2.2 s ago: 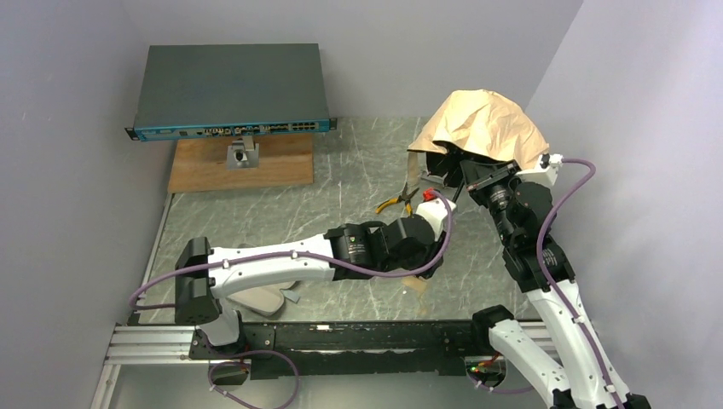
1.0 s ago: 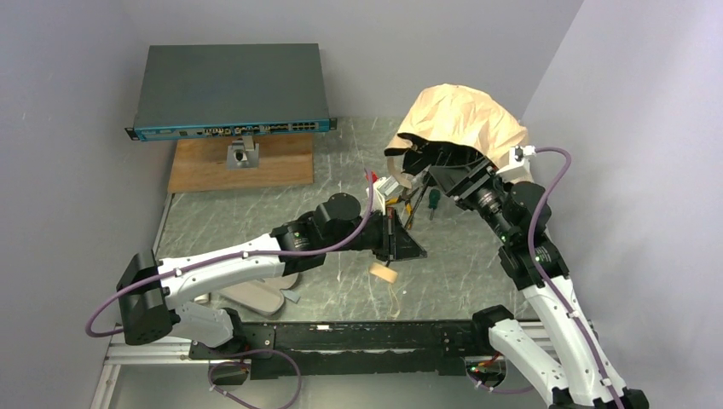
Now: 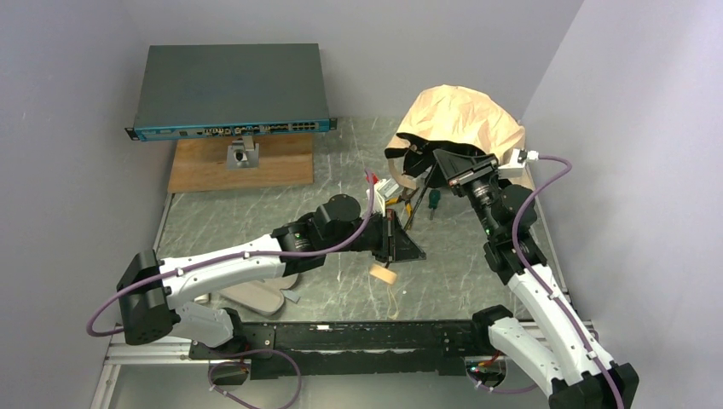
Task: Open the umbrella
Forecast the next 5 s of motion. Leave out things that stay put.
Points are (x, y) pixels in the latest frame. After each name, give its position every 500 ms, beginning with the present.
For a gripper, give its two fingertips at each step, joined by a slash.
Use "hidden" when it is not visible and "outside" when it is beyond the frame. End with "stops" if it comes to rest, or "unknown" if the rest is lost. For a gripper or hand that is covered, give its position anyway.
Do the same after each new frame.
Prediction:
beige umbrella: (455, 136) (462, 126) (474, 101) (483, 75) (488, 57) (491, 41) (513, 53) (526, 60) (513, 61) (495, 80) (481, 126)
robot's left gripper: (426, 256)/(426, 256) (429, 254)/(429, 254) (437, 247)/(438, 247) (439, 244)/(440, 244) (438, 230)/(439, 231) (441, 223)/(442, 224) (444, 228)/(445, 228) (446, 230)/(447, 230) (441, 225)/(442, 226) (431, 245)/(432, 245) (397, 253)/(417, 272)
robot's right gripper: (439, 149)/(440, 151) (445, 144)/(445, 145) (459, 117)/(460, 118) (474, 89)/(474, 90) (472, 63)/(473, 65) (471, 44)/(472, 46) (488, 25)/(489, 27) (495, 12)/(496, 14) outside (488, 40)/(488, 41) (467, 62)/(467, 62)

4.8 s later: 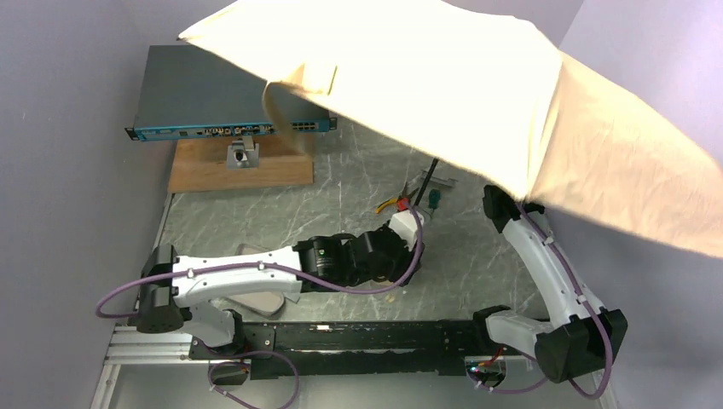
beige umbrella: (486, 112) (471, 158) (466, 174) (453, 197) (453, 209) (458, 215) (458, 217) (461, 216) (465, 210) (464, 197) (465, 184)
robot's left gripper: (408, 256)/(421, 267) (400, 216)/(422, 237) (408, 181)/(425, 203) (426, 187)/(429, 205) (439, 207)/(439, 208) (433, 211)/(432, 218) (423, 195)/(426, 216) (438, 215)/(436, 227) (441, 242)/(441, 243) (438, 238)/(438, 239) (437, 230)/(438, 231)
robot's right gripper: (471, 59)/(471, 60) (466, 70)/(466, 70) (461, 78)/(461, 78) (439, 90)/(439, 89) (446, 94)/(446, 93) (446, 102)/(446, 101) (446, 102)/(446, 101) (445, 101)/(445, 100) (451, 101)/(451, 101) (451, 107)/(450, 104) (450, 112)/(453, 110)

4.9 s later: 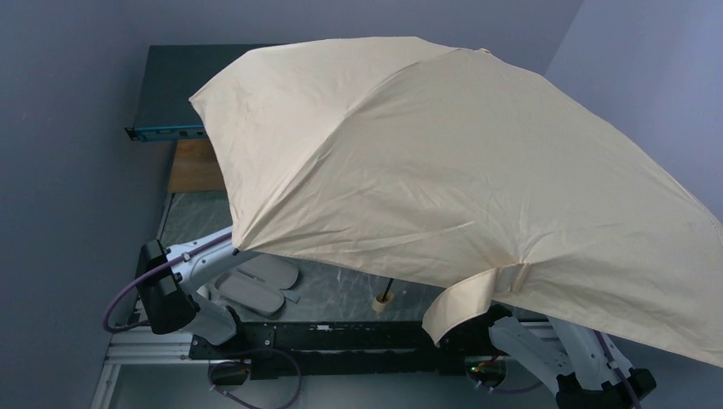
beige umbrella: (465, 185) (465, 176) (463, 180) (465, 192) (472, 228) (472, 233) (467, 237) (467, 221) (472, 175) (494, 156) (493, 154)
robot's left gripper: (437, 230)/(438, 231) (435, 231)/(436, 232) (435, 231)/(436, 232) (436, 234)/(437, 235) (431, 219)/(444, 243) (423, 182)/(442, 210) (449, 169)/(462, 186) (465, 180)/(465, 182) (456, 169)/(456, 170) (427, 205)/(443, 225) (348, 204)/(377, 224)
robot's right gripper: (450, 114)/(452, 111) (443, 112)/(452, 112) (442, 122)/(451, 122) (442, 125)/(444, 125) (445, 141)/(446, 141) (445, 142)/(447, 142) (443, 141)/(444, 140) (446, 135)/(447, 134) (436, 116)/(437, 116) (487, 59)/(488, 59) (492, 66)/(494, 66)

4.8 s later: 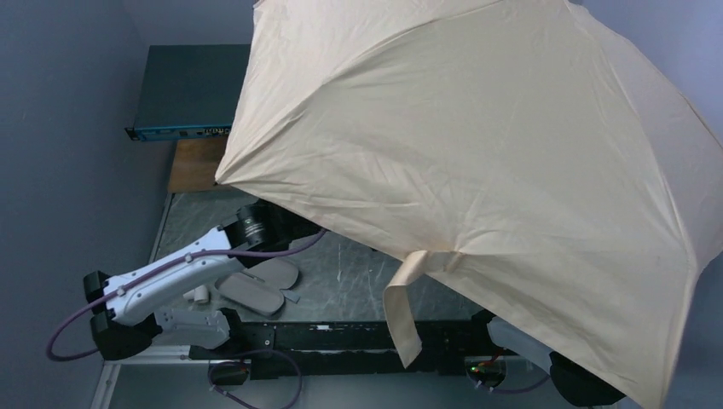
beige umbrella: (493, 159) (495, 141) (508, 122) (509, 109) (517, 91) (516, 90) (494, 116) (484, 103) (482, 113) (482, 130) (483, 136)
robot's left gripper: (385, 205)/(410, 227) (283, 219)/(319, 233) (253, 240)/(290, 250) (243, 246)/(278, 254) stops
robot's right gripper: (494, 62)/(497, 62) (486, 72)/(488, 72) (476, 92)/(479, 93) (477, 101)/(479, 102) (481, 83)/(482, 84) (472, 86)/(473, 87) (462, 106)/(463, 107) (452, 101)/(469, 110) (451, 117)/(470, 127) (432, 136)/(455, 143) (441, 140)/(467, 145)

